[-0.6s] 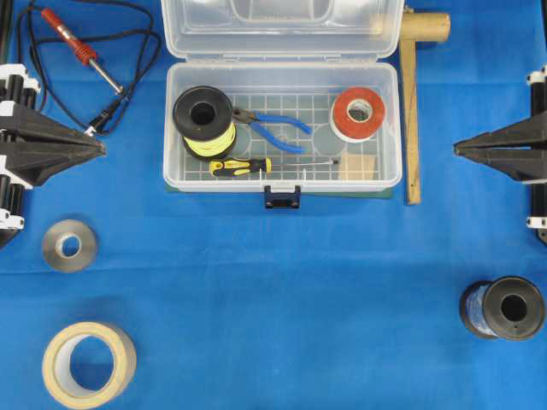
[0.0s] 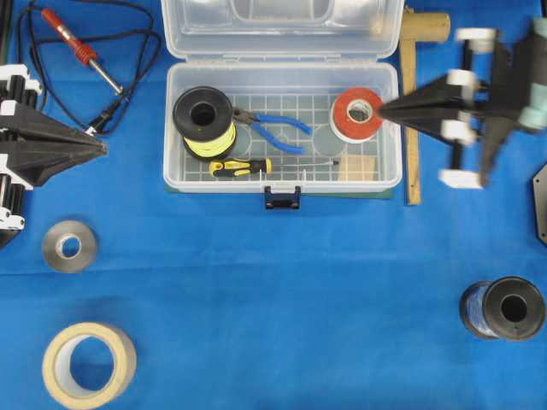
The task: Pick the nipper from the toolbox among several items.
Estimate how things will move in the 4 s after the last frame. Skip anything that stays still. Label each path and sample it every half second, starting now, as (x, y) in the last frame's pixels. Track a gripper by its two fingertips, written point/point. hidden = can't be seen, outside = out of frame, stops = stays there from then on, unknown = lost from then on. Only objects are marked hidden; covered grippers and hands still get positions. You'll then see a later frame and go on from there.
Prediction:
blue-handled nipper pliers: (267, 126) (267, 126) (267, 126) (267, 110) (269, 112) (272, 216) (273, 280) stops
robot's right gripper: (376, 116)/(377, 108) (293, 125)/(303, 86) (278, 136)/(288, 103) (281, 123)/(284, 112) (287, 105)/(291, 92) (286, 254)/(286, 240) (291, 279)/(292, 266) (289, 284)/(293, 234) (365, 232)/(365, 173)

